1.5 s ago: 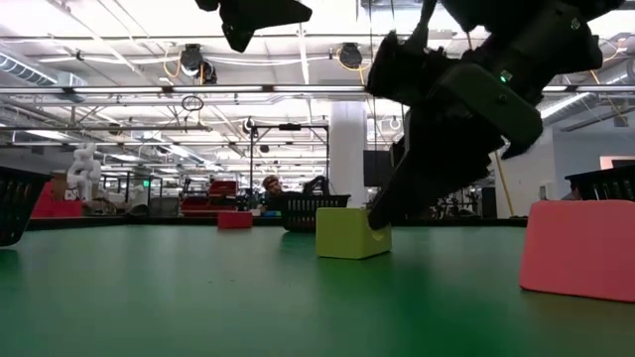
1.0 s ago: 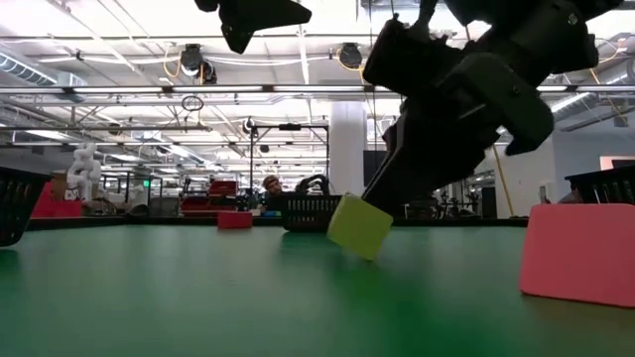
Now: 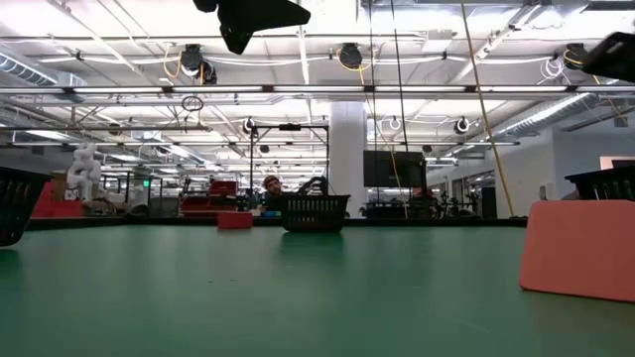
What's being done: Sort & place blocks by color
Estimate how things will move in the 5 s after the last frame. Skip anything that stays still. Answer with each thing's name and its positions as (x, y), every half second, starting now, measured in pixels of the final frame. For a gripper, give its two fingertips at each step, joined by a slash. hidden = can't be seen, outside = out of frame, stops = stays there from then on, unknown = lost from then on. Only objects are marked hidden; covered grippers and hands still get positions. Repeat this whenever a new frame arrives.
red trapezoid block: (583, 249) (583, 249) (583, 249) (583, 249) (583, 249) (583, 249) (579, 249) (534, 223) (419, 117) (368, 87) (316, 58)
robot's left gripper: (309, 15)/outside (313, 28)/(311, 3) (313, 26)/(312, 1) (316, 28)/(319, 4) (316, 27)/(320, 1) (315, 24)/outside (311, 15)/outside outside outside outside (287, 29)/(284, 14)
robot's right gripper: outside outside outside (560, 40)/(496, 75) (593, 64)/(484, 106) (584, 169)/(450, 182) (575, 198)/(453, 205) (520, 210)/(466, 211) (367, 87)/(350, 95) (308, 47)/(308, 53) (299, 44)/(301, 49)

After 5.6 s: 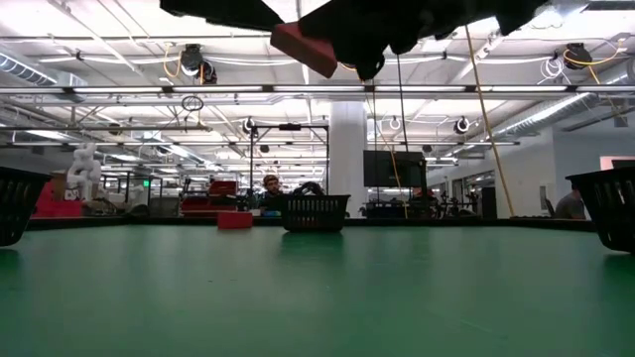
red trapezoid block: (304, 49) (291, 20) (290, 4) (293, 10) (251, 10) (165, 2) hidden hidden hidden hidden hidden
robot's left gripper: (286, 29)/(281, 22) (275, 3)/(264, 24) (310, 7)/(309, 30) (314, 8)/(313, 19) (280, 20)/(279, 30) outside outside outside (63, 140)/(66, 114) (208, 148)/(231, 140) (231, 192)/(251, 188)
robot's right gripper: (298, 37)/(298, 52) (289, 10)/(287, 31) (284, 1)/(282, 23) (286, 3)/(284, 26) outside/(286, 59) (308, 20)/(301, 86) (315, 32)/(308, 96) (329, 48)/(319, 110) (331, 59)/(318, 113) (321, 80)/(315, 125) (330, 110)/(325, 144)

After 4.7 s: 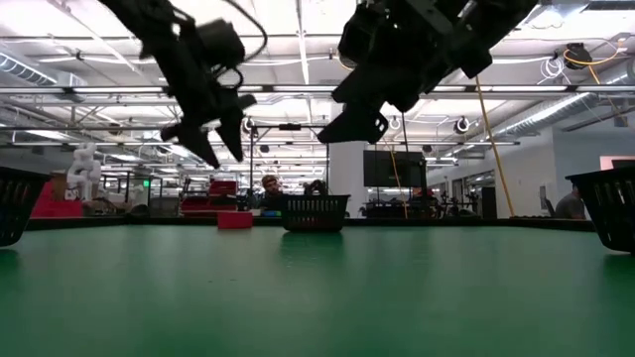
red rectangular block: (235, 219) (235, 219) (235, 219) (238, 218) (261, 192) (290, 160) (306, 194) (313, 208) stops
robot's left gripper: (221, 164)/(243, 156) (223, 205)/(244, 205) (228, 210)/(247, 212) (231, 224)/(247, 226) (252, 183)/(261, 181) (285, 160)/(293, 154) (294, 168)/(319, 145) (307, 109)/(316, 85) (279, 37)/(277, 24) (196, 72)/(196, 72) (169, 86)/(169, 86)
robot's right gripper: (327, 96)/(321, 136) (331, 112)/(326, 145) (332, 112)/(325, 145) (332, 113)/(326, 145) (343, 126)/(336, 157) (373, 91)/(362, 130) (418, 61)/(398, 102) (433, 63)/(424, 99) (456, 102)/(451, 125) (464, 124)/(464, 125) (478, 129)/(478, 129)

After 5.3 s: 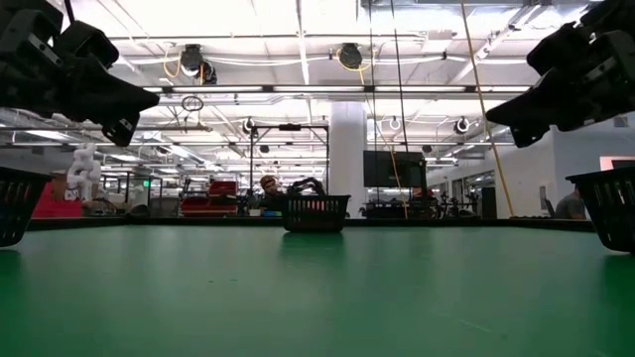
robot's left gripper: (158, 97)/(158, 97) (146, 99)/(146, 99) (146, 100)/(146, 100) (136, 106)/(136, 106) (149, 114)/(149, 114) (158, 82)/(158, 82) stops
robot's right gripper: (486, 113)/(486, 113) (495, 99)/(495, 99) (498, 97)/(498, 97) (500, 98)/(500, 98) (501, 102)/(501, 102) (501, 99)/(501, 99) (499, 94)/(499, 94) (497, 75)/(497, 75) stops

